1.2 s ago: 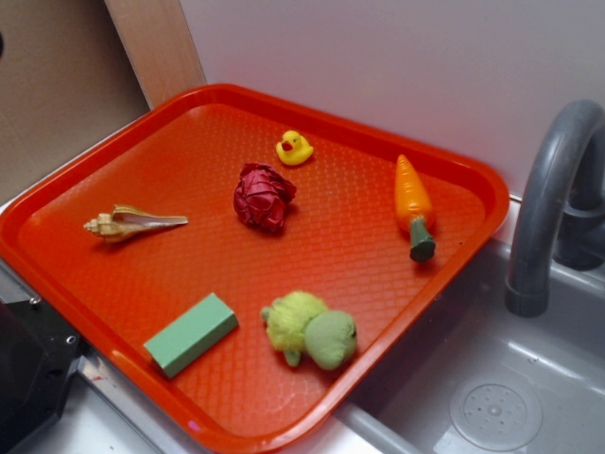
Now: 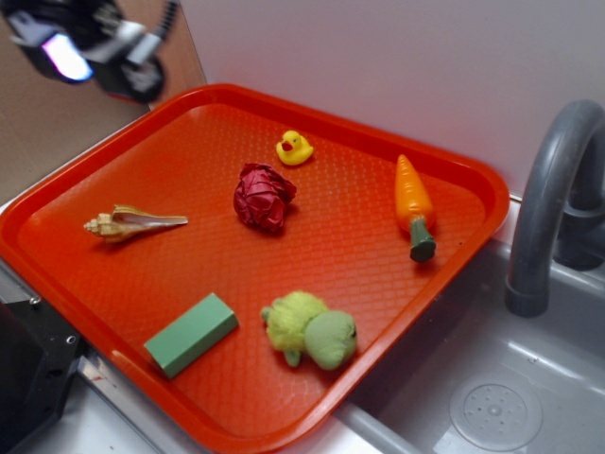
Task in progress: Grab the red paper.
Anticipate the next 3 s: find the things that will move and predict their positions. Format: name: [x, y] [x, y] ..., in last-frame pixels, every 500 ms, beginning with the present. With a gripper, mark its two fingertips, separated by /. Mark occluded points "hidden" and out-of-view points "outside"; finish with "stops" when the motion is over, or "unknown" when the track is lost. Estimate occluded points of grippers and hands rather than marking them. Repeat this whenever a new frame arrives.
crumpled red paper: [264, 197] [264, 197] [264, 197] [265, 198] [252, 188] [217, 150] [200, 102]
robot's right gripper: [89, 78]/[143, 91] [192, 122]/[251, 137] [221, 138]/[279, 158] [240, 187]/[297, 207] [249, 211]/[297, 220] [213, 169]/[260, 181] [174, 78]/[226, 90]

